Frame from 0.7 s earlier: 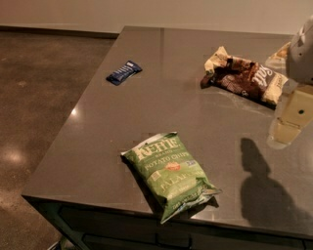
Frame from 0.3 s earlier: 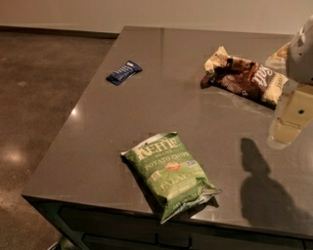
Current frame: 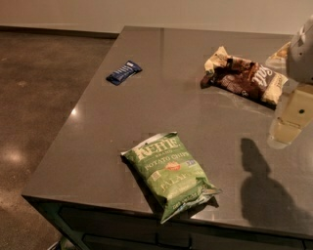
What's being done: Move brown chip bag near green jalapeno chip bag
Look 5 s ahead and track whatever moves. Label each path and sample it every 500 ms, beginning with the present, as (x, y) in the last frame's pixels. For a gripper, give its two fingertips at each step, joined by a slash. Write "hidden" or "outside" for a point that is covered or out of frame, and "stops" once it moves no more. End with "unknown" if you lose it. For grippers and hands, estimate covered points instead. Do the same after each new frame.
brown chip bag: (246, 78) (246, 78) (246, 78) (246, 78) (246, 78) (245, 78) (245, 78) (242, 80) (240, 81) (240, 88) (240, 99)
robot gripper: (277, 145)/(268, 63) (253, 118)/(250, 54) (235, 100)/(241, 46) (232, 91)/(243, 48) (230, 88)/(242, 52) (228, 87)/(238, 58) (227, 84)/(232, 68) (228, 78)/(230, 68) (228, 72)/(229, 67) (227, 76)/(226, 72) (225, 86)/(224, 82)

